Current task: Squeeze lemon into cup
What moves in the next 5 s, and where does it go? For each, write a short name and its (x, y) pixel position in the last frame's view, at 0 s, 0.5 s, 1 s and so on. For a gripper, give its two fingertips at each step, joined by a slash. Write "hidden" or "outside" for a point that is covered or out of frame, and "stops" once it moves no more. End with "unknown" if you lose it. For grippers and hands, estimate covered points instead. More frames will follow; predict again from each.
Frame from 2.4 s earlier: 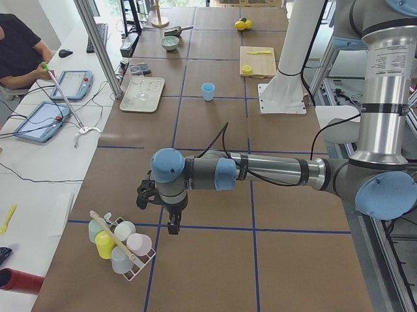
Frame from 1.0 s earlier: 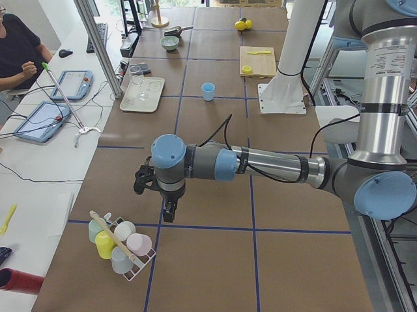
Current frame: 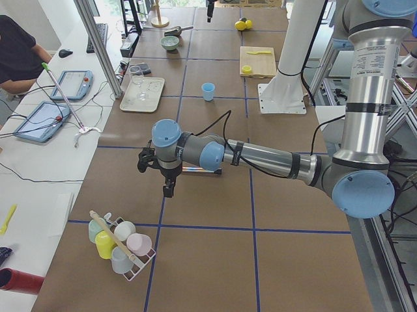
robot's left gripper: (171, 194)/(176, 174) (171, 186)/(175, 166) (171, 170)/(175, 152) (171, 166)/(175, 148) (170, 164)/(174, 146) (170, 162)/(174, 145) (170, 162)/(174, 144) stops
robot's right gripper: (210, 25)/(212, 20) (225, 42)/(227, 37) (234, 57)/(236, 51) (239, 70)/(240, 62) (242, 72)/(243, 64) (244, 73)/(245, 65) stops

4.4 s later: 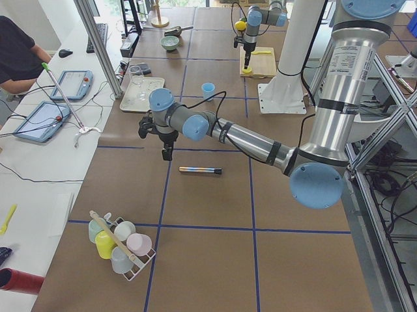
yellow lemon slice: (246, 68) (246, 68) (246, 68) (246, 68) (246, 68) (247, 67) (247, 67) (248, 67) (248, 66) (240, 64) (233, 62)
robot's right gripper: (246, 70)/(246, 64) (246, 72)/(247, 64) (247, 73)/(247, 65) (246, 73)/(247, 65) (246, 73)/(247, 66) (246, 74)/(247, 67) (246, 73)/(247, 68) (246, 71)/(247, 67) (245, 70)/(246, 66) (243, 69)/(244, 66) (233, 67)/(234, 64)

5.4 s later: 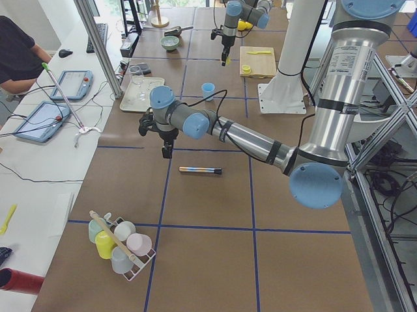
yellow lemon slice: (227, 60) (219, 69) (211, 77) (207, 81) (209, 81) hidden hidden hidden hidden hidden hidden
robot's left gripper: (170, 158)/(174, 140) (170, 159)/(174, 141) (170, 159)/(174, 142) (170, 159)/(174, 142) (170, 158)/(174, 141) (169, 158)/(173, 140) (171, 155)/(175, 138) (181, 161)/(183, 146) (188, 168)/(190, 152) (190, 173)/(192, 158) (193, 174)/(195, 159)
robot's right gripper: (221, 66)/(222, 63) (211, 77)/(213, 73) (203, 85)/(205, 81) (205, 86)/(207, 82) (206, 87)/(209, 82) (206, 87)/(210, 79) (206, 76)/(210, 68) (200, 61)/(203, 53) (193, 47)/(195, 40) stops

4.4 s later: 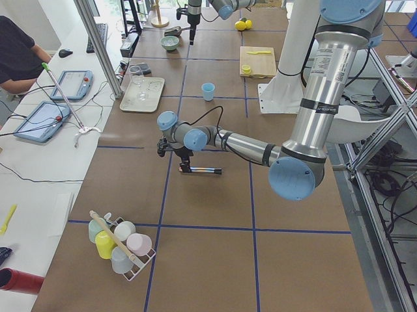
steel muddler with black tip: (201, 170) (201, 170) (201, 170) (201, 170) (200, 169) (200, 168) (194, 158) (175, 139) (154, 118) (154, 100) (158, 83)
robot's left gripper: (190, 173)/(192, 158) (193, 174)/(194, 159) (192, 175)/(194, 161) (192, 177)/(194, 164) (192, 176)/(194, 168) (193, 172)/(193, 167) (187, 160)/(188, 156) (163, 142)/(165, 138) (146, 118)/(149, 115) (143, 93)/(146, 91) (149, 72)/(153, 69)
robot's right gripper: (192, 45)/(193, 38) (192, 45)/(193, 37) (192, 45)/(193, 37) (192, 45)/(193, 37) (192, 45)/(193, 37) (192, 45)/(193, 37) (192, 44)/(193, 37) (193, 40)/(194, 32) (196, 25)/(196, 18) (200, 12)/(199, 6) (201, 5)/outside

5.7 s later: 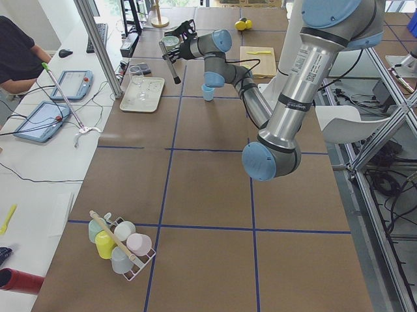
steel muddler with black tip: (170, 62) (182, 60) (193, 58) (200, 60) (203, 64) (205, 69) (206, 73) (206, 77) (207, 80) (207, 80) (202, 73)
robot's left gripper: (162, 58)/(166, 55) (179, 57)/(181, 53) (193, 56)/(195, 52) (195, 56)/(197, 53) (200, 66)/(201, 63) (202, 65)/(203, 62) (202, 70)/(203, 67) (202, 74)/(204, 71) (203, 76)/(204, 74) (203, 76)/(205, 74) (204, 66)/(205, 63)

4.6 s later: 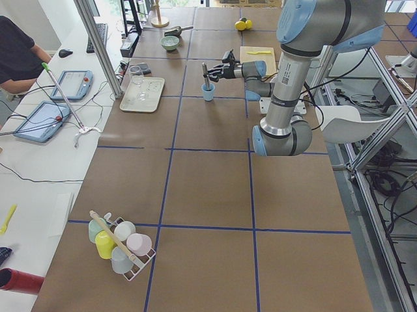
steel muddler with black tip: (207, 80) (201, 72) (194, 64) (188, 56) (193, 67) (200, 79) (205, 93) (205, 117) (202, 140) (200, 155) (200, 155)
robot's left gripper: (203, 76)/(205, 73) (204, 64)/(205, 61) (199, 49)/(201, 46) (184, 51)/(187, 49) (180, 67)/(183, 64) (190, 76)/(193, 74) (198, 94)/(201, 91) (196, 122)/(198, 119) (194, 148)/(195, 144) (192, 161)/(193, 157) (192, 159)/(192, 156)

